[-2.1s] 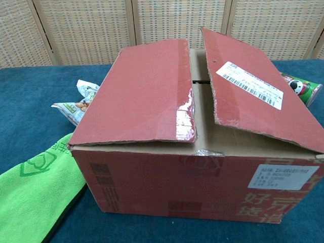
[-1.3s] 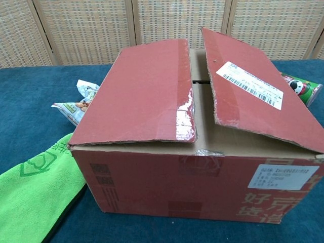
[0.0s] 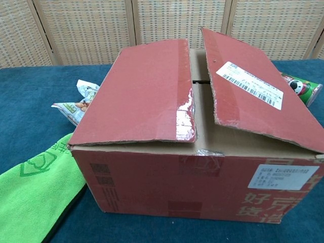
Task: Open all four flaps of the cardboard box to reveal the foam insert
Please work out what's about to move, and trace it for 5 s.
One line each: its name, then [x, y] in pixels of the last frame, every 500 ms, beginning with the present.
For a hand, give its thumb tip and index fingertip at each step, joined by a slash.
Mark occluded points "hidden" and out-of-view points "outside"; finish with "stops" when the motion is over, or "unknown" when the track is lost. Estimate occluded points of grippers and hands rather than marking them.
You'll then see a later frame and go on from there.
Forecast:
red cardboard box: [193, 129] [193, 129] [193, 129] [193, 129] [193, 129] [193, 129] [194, 128] [197, 125] [199, 123] [198, 126] [195, 129]
right robot hand: outside outside [236, 2]/[197, 23] [225, 12]/[196, 52] [226, 23]/[202, 61] [228, 15]/[208, 56] [244, 4]/[224, 34] [277, 0]/[257, 12] outside outside outside

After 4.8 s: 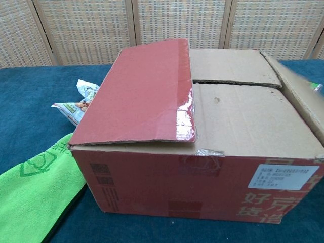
red cardboard box: [195, 129] [194, 130] [193, 130] [193, 130] [193, 130] [193, 130] [193, 130] [193, 130] [193, 129] [192, 127] [183, 123]
left robot hand: outside outside [0, 30]/[40, 25] [45, 16]/[97, 21] [115, 13]/[163, 37] [175, 32]/[212, 65] [191, 46]/[219, 80] [181, 41]/[200, 79] [168, 21]/[185, 63] [136, 3]/[157, 32] outside

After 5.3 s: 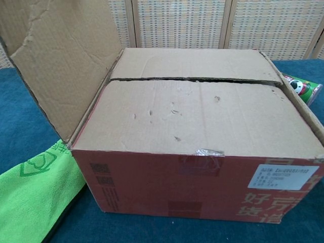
red cardboard box: [175, 119] [175, 127] [185, 132] [185, 132] [185, 132] [185, 132] [185, 132] [186, 127] [186, 121] stops
left robot hand: outside [0, 0]/[34, 11] [32, 38]/[66, 9] [75, 59]/[105, 17] [112, 73]/[141, 29] [133, 85]/[161, 42] [138, 86]/[164, 39] [133, 60]/[157, 16] [129, 28]/[153, 0] [138, 10]/[160, 0] [147, 9]/[165, 0]

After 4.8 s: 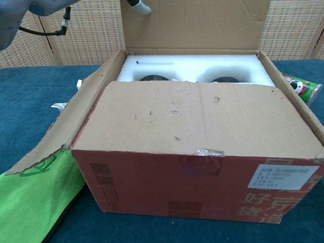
red cardboard box: [186, 117] [186, 122] [185, 132] [185, 132] [185, 132] [185, 132] [185, 131] [187, 127] [187, 117] [182, 108] [178, 109]
left robot hand: [150, 11]/[170, 0] [141, 6]/[159, 0] [139, 7]/[149, 10] [140, 15]/[140, 34] [148, 37]/[144, 61] [153, 61]/[146, 83] [153, 55]/[147, 78] [143, 23]/[144, 53] [125, 0]/[140, 23] [99, 0]/[126, 9] [73, 0]/[110, 19]

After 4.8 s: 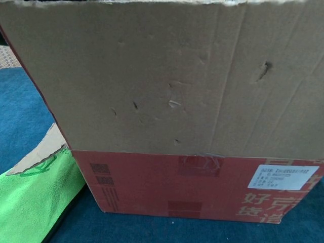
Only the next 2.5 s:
red cardboard box: [178, 107] [177, 111] [177, 127] [183, 141] [185, 147] [185, 147]
left robot hand: [78, 0]/[114, 15] [66, 0]/[104, 25] [51, 0]/[94, 63] [50, 33]/[124, 55] [57, 60]/[113, 48] [29, 56]/[46, 30]

